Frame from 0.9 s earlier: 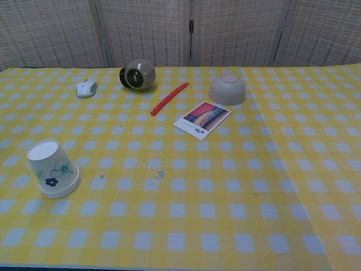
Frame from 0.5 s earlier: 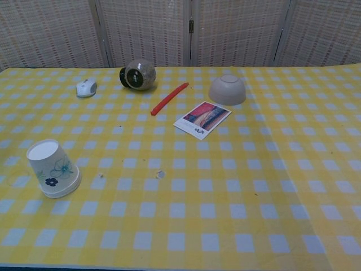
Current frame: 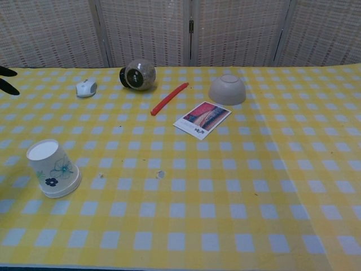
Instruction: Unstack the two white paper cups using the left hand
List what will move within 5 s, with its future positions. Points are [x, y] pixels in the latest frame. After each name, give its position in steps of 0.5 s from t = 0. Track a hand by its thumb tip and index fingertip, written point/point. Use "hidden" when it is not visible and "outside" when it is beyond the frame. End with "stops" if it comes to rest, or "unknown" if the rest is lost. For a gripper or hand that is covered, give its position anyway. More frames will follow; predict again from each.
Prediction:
white floral paper cup: [53, 167] [53, 167] [53, 167] [53, 167] [53, 167] [46, 150] [48, 131] [55, 129] [28, 108] [22, 137] [31, 156]
white floral paper cup: [55, 171] [55, 171] [55, 171] [55, 171] [56, 171] [50, 154] [51, 136] [68, 155] [72, 161] stops
left robot hand: [0, 135]/[19, 94] [25, 162]/[67, 127] [32, 166]/[71, 136] [31, 164]/[65, 141] [32, 163]/[62, 143] [24, 145]/[54, 126] [24, 125]/[55, 107] [33, 123]/[62, 105] [5, 100]/[32, 82] [0, 132]/[29, 114] [12, 152]/[40, 134]

